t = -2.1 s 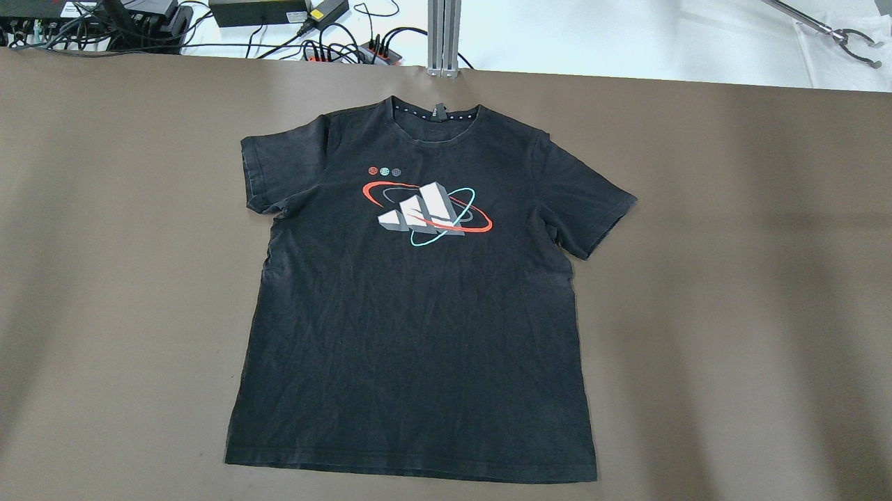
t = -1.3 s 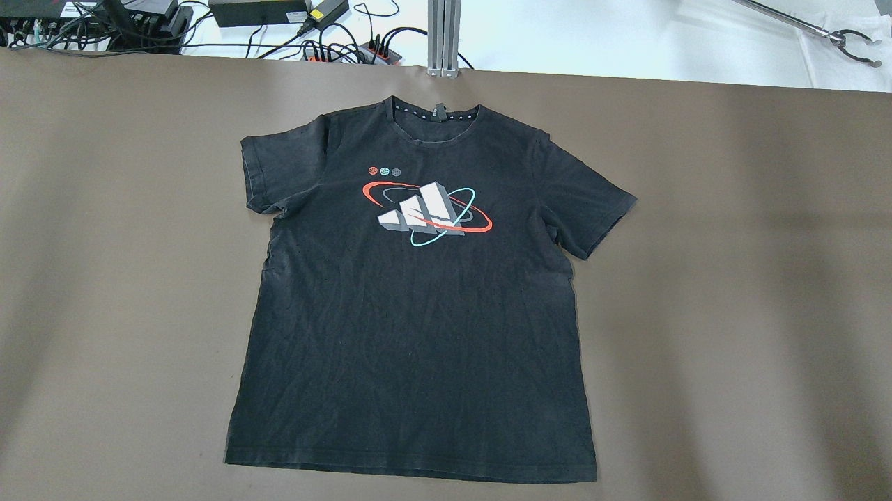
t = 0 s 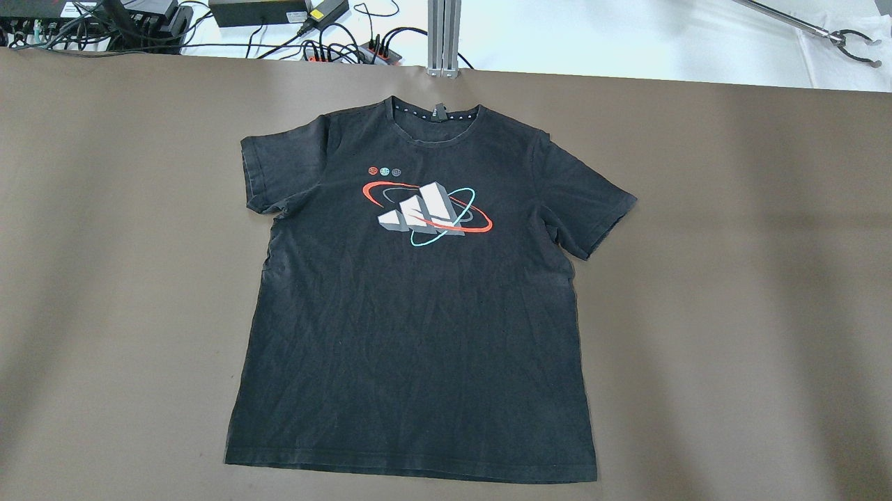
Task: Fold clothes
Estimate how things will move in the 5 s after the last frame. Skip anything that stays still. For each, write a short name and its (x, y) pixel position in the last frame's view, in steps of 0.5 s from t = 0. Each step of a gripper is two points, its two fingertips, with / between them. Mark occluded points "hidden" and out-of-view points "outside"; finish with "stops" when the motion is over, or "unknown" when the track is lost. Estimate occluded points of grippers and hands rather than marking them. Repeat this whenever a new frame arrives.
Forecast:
robot's left gripper: outside outside (56, 103)/(100, 129) (161, 99)/(201, 120) (238, 123)/(276, 140) (234, 128)/(267, 143) (230, 138)/(252, 147) (243, 140)/(247, 142) (244, 133)/(248, 135) (248, 129)/(252, 131) (278, 128)/(282, 129)
robot's right gripper: outside (850, 193)/outside (766, 182)/(822, 168) (707, 175)/(758, 169) (681, 184)/(730, 178) (673, 191)/(720, 185) (664, 197)/(711, 192) stops

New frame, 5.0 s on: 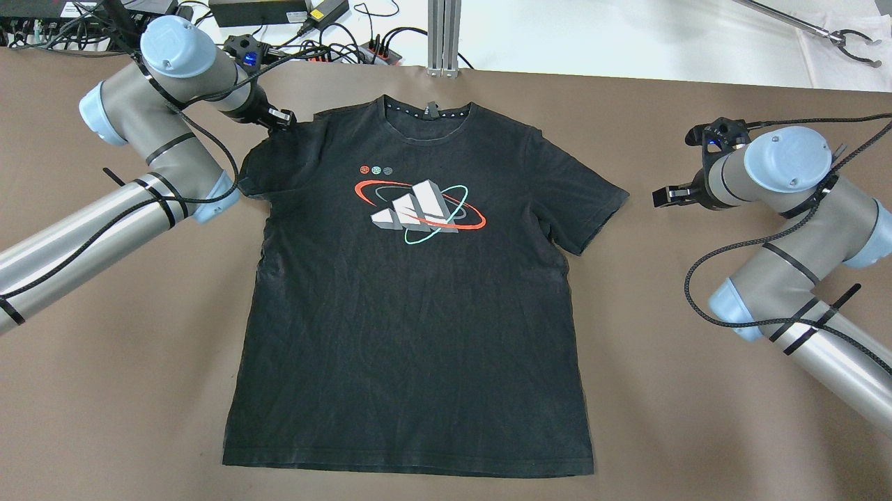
robot's left gripper: (276, 127)/(280, 128) (350, 152)/(355, 153) (380, 170)/(385, 170) (376, 166)/(387, 165) (363, 164)/(405, 162) (361, 166)/(406, 165) (362, 168)/(407, 167) (363, 170)/(407, 169) (364, 172)/(408, 171) (362, 173)/(406, 172) (353, 154)/(397, 155)
robot's right gripper: (663, 200)/(710, 194) (662, 201)/(709, 195) (660, 203)/(707, 197) (658, 204)/(705, 198) (641, 196)/(687, 195) (598, 187)/(639, 189) (592, 189)/(627, 190) (601, 193)/(634, 195) (613, 189)/(622, 189) (610, 181)/(611, 181) (556, 153)/(556, 153)

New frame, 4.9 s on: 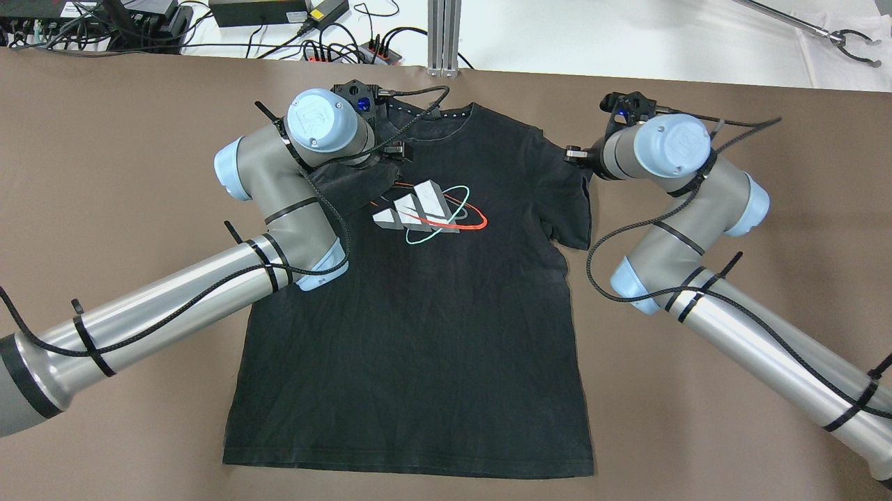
robot's left gripper: (356, 158)/(400, 159) (348, 152)/(392, 154) (345, 153)/(389, 155) (356, 140)/(401, 141) (317, 176)/(362, 174) (285, 273)/(330, 263) (265, 368)/(310, 355) (232, 422)/(280, 414) (203, 441)/(253, 439) (210, 452)/(252, 453) (223, 453)/(243, 454)
robot's right gripper: (580, 161)/(580, 161) (490, 152)/(491, 152) (458, 174)/(464, 176) (459, 185)/(503, 190) (495, 252)/(544, 255) (510, 317)/(558, 334) (525, 379)/(572, 402) (552, 401)/(600, 420) stops

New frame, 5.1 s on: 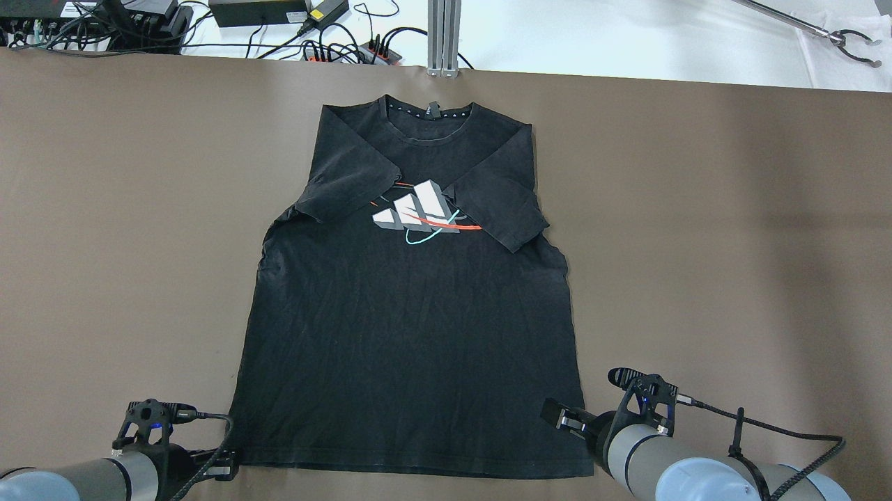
black printed T-shirt: (414, 301) (414, 301) (414, 301) (414, 301) (414, 299) (416, 291) (417, 283) (416, 289) (409, 320) (406, 398) (407, 389)
robot's left gripper: (223, 453)/(243, 454) (234, 453)/(236, 453) (237, 454)/(238, 454) (241, 454)/(242, 455) (243, 455)/(244, 455) (246, 450)/(248, 450) (258, 403)/(259, 403) (260, 313)/(262, 313) (223, 392)/(225, 392) outside (196, 464)/(198, 465)
robot's right gripper: (552, 404)/(600, 422) (558, 407)/(606, 425) (569, 443)/(619, 457) (571, 458)/(608, 467) (581, 460)/(591, 463) (584, 459)/(584, 459) (577, 414)/(578, 415) (580, 358)/(581, 358) (576, 464)/(577, 464) outside outside

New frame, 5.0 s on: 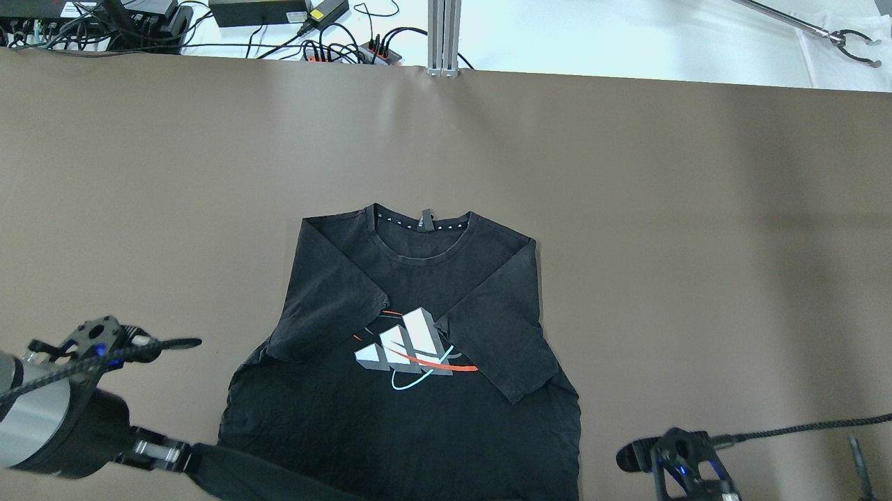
black printed T-shirt: (407, 391) (407, 348) (405, 322) (408, 319) stops
robot's left gripper: (194, 472)/(195, 473) (193, 319)/(195, 319) (199, 252)/(201, 252) (230, 219)/(232, 219) (254, 211)/(255, 211) (274, 227)/(275, 227) (256, 212)/(276, 214) (216, 264)/(267, 271) (218, 336)/(265, 350) (228, 362)/(268, 376) (234, 369)/(265, 380)
robot's right gripper: outside (600, 377)/(601, 377) (615, 323)/(616, 324) (617, 280)/(618, 281) (599, 264)/(600, 264) (588, 261)/(591, 261) (574, 254)/(604, 258) (562, 259)/(613, 260) (555, 269)/(605, 269) stops

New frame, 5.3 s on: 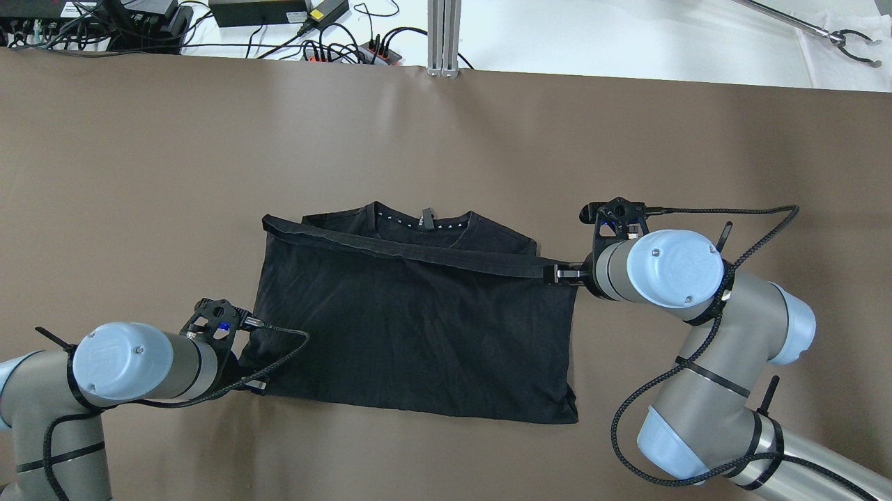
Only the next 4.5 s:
black printed T-shirt: (411, 319) (409, 311) (407, 296) (401, 267) (400, 241) stops
robot's left gripper: (244, 374)/(264, 380) (256, 363)/(258, 364) (231, 291)/(233, 292) (256, 182)/(258, 182) (315, 121)/(317, 121) (321, 103)/(332, 107) (285, 90)/(324, 104) (285, 98)/(327, 113) (285, 107)/(328, 121) (285, 108)/(327, 122)
robot's right gripper: (557, 275)/(607, 275) (556, 274)/(607, 274) (557, 275)/(607, 275) (557, 275)/(607, 275) (557, 275)/(607, 275) (555, 275)/(605, 275) (533, 268)/(580, 282) (501, 292)/(537, 317) (489, 307)/(514, 329) (484, 310)/(508, 331)

